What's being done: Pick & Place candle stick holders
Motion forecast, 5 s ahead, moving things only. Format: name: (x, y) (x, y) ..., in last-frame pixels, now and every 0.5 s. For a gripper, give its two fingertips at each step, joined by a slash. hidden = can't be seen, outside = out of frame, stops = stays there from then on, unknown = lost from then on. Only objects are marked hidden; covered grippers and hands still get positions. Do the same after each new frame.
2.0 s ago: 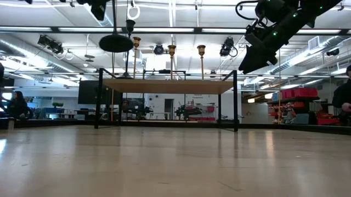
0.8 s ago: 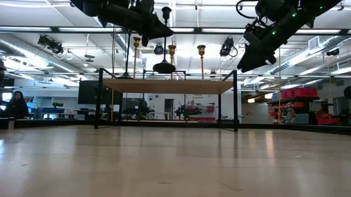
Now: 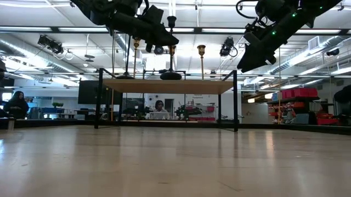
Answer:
robot's left gripper: (178, 41)/(178, 41) (177, 43)/(177, 42) (177, 47)/(178, 47) (177, 47)/(177, 46) (177, 47)/(178, 46) (175, 46)/(180, 44) (170, 44)/(176, 41) (161, 30)/(165, 26) outside outside outside

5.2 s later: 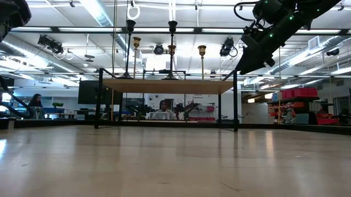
black candlestick holder: hidden hidden hidden hidden hidden hidden hidden hidden hidden (70, 37) (108, 30)
robot's right gripper: (236, 72)/(241, 74) (238, 80)/(242, 82) (232, 73)/(234, 77) (234, 71)/(236, 74) (237, 74)/(239, 77) (237, 74)/(239, 77) (237, 74)/(240, 78) (237, 74)/(240, 77) (237, 74)/(240, 78) (234, 56)/(234, 66) outside/(219, 6)

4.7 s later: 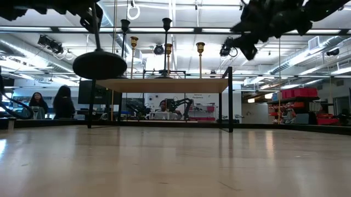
black candlestick holder: (98, 38) (115, 24) (127, 26) (136, 26) (132, 25) (121, 28) (125, 29) (144, 26) (170, 22) (194, 34) (200, 46)
robot's left gripper: outside outside outside outside outside outside outside outside (108, 1)/outside (105, 10)/(102, 6) (104, 12)/(102, 8)
robot's right gripper: (229, 34)/(226, 46) outside/(205, 3) outside/(156, 11) (133, 1)/(138, 14) (134, 0)/(136, 5) (127, 7)/(127, 8) (128, 12)/(128, 12) (140, 15)/(140, 15) (169, 15)/(169, 15) (198, 34)/(198, 34) (199, 51)/(199, 51)

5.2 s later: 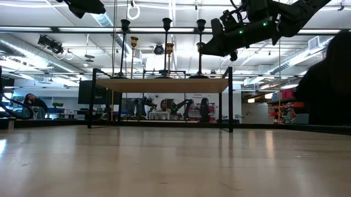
robot's left gripper: (104, 12)/(102, 8) (104, 12)/(102, 8) (104, 13)/(101, 9) (104, 13)/(101, 9) (104, 13)/(101, 9) (104, 13)/(101, 9) (106, 16)/(105, 14) (105, 32)/(105, 31) (101, 57)/(101, 57) (101, 61)/(101, 60) (99, 57)/(98, 56)
robot's right gripper: (199, 53)/(199, 53) (199, 54)/(199, 54) (202, 52)/(202, 52) (201, 50)/(201, 50) (201, 51)/(201, 51) (200, 51)/(203, 53) (219, 42)/(221, 45) (245, 41)/(245, 46) (254, 51)/(254, 56) (255, 56)/(254, 62) (264, 37)/(262, 44)

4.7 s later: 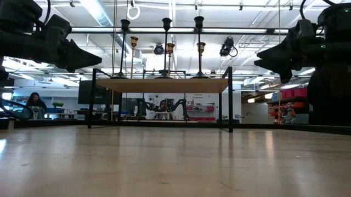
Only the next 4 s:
robot's left gripper: (101, 61)/(101, 60) (92, 40)/(92, 39) (88, 29)/(87, 27) (91, 30)/(90, 28) (94, 35)/(93, 34) (96, 38)/(95, 37) (95, 36)/(94, 35) stops
robot's right gripper: (255, 56)/(254, 63) (278, 13)/(274, 23) outside (281, 12)/(276, 21) (273, 51)/(270, 57) stops

